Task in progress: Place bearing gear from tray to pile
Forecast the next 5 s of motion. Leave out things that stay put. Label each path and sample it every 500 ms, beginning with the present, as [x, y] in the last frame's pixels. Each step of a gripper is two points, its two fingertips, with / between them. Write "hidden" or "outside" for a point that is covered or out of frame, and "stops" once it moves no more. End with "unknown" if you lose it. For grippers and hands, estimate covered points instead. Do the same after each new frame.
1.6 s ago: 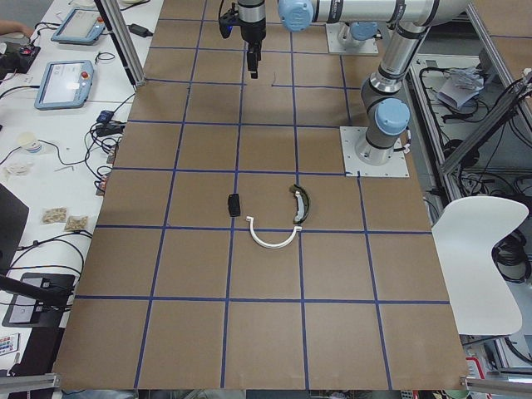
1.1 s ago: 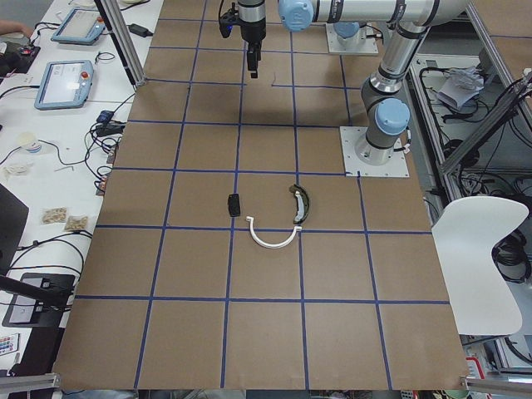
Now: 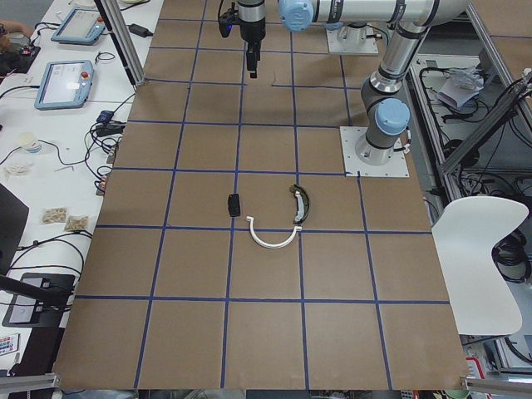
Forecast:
robot's right gripper: outside outside outside outside outside outside outside outside outside outside [246, 28]/[246, 25]

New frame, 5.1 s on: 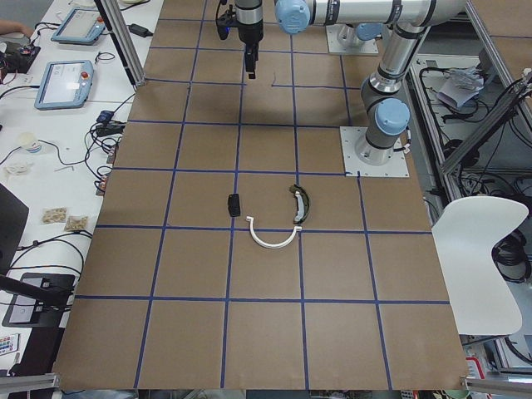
robot's left gripper: [253, 79]/[255, 62] [251, 82]/[253, 65] [249, 89]/[251, 72] [241, 91]/[244, 74] [236, 83]/[242, 69] [238, 86]/[245, 73] [244, 86]/[251, 74] [246, 88]/[253, 76] [248, 89]/[253, 80] [250, 87]/[252, 84] [246, 85]/[248, 82]
robot's right gripper: [247, 38]/[247, 35] [253, 80]/[254, 77] [248, 72]/[249, 64] [242, 20]/[240, 9] outside outside outside outside outside outside outside

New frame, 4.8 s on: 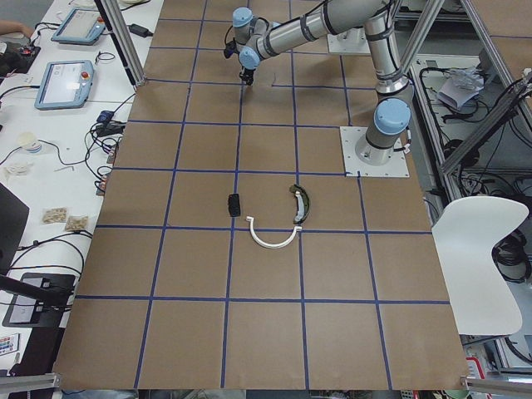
small black bearing gear: [249, 82] [234, 100] [230, 132] [239, 167] [255, 197] [262, 210] stops
small black bearing gear: hidden hidden hidden hidden [253, 62] [254, 75] [257, 96] [257, 97] hidden hidden hidden
robot's left gripper: [249, 85]/[251, 82] [235, 95]/[236, 91] [229, 134]/[230, 129] [242, 176]/[244, 171] [261, 207]/[262, 201] [268, 210]/[268, 204] [264, 214]/[264, 208] [257, 212]/[259, 195] [236, 160]/[242, 142] [236, 112]/[246, 98] [248, 96]/[260, 84]
robot's right gripper: outside outside outside [256, 10]/[256, 7] [252, 55]/[251, 52] [253, 69]/[251, 65] [244, 48]/[238, 37] [238, 4]/outside outside outside outside

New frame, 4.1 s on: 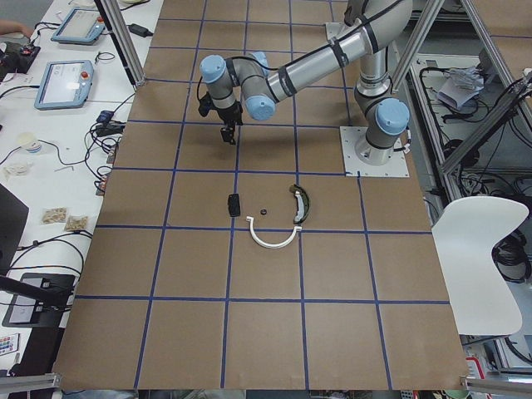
small black bearing gear: hidden hidden hidden [257, 97] [256, 96] [255, 95] [250, 97] [233, 117] [238, 165] [246, 193] [256, 200]
robot's left gripper: [234, 146]/[241, 128] [239, 106]/[249, 92] [251, 96]/[262, 84] [253, 101]/[264, 90] [255, 104]/[265, 93] [258, 101]/[262, 98] [252, 96]/[253, 94] [232, 119]/[233, 117] [234, 170]/[234, 167] [256, 199]/[256, 196] [261, 203]/[261, 200]

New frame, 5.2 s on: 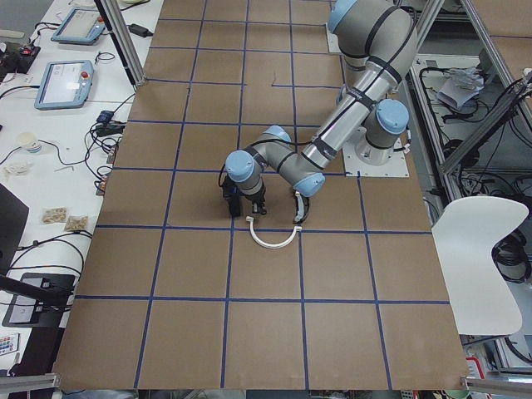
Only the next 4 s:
robot's left gripper: [262, 205]/[263, 201] [266, 207]/[266, 201] [264, 208]/[265, 188] [235, 167]/[241, 146] [237, 107]/[243, 90] [245, 83]/[247, 67] [244, 74]/[248, 56] [247, 76]/[251, 58] [248, 79]/[251, 61]

